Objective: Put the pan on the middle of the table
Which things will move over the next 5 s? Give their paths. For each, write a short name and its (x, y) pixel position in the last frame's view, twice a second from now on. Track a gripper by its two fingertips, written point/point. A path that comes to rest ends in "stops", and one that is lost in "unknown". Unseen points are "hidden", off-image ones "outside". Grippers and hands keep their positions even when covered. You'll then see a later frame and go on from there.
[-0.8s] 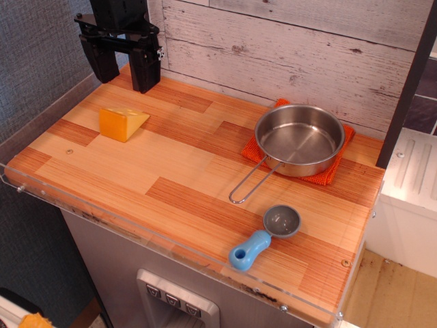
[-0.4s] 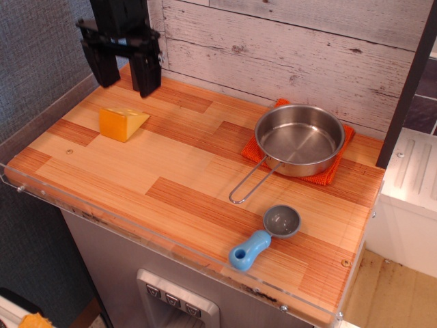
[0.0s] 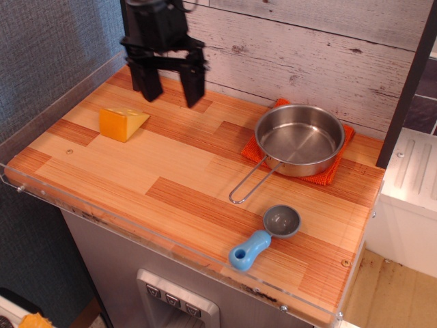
silver pan with wire handle: (298, 142) (298, 142) (298, 142) (298, 142) (300, 146) (294, 142) (249, 120) (203, 121) (190, 125) (187, 128) (186, 129)
black robot gripper: (153, 99)/(193, 105) (180, 107)/(217, 115) (208, 114)/(241, 125) (236, 122)/(264, 135) (251, 129)/(269, 138) (253, 128)/(260, 132) (210, 110)/(217, 113) (166, 109)/(174, 113) (154, 114)/(163, 117) (147, 114)/(165, 120) (139, 97)/(173, 107)

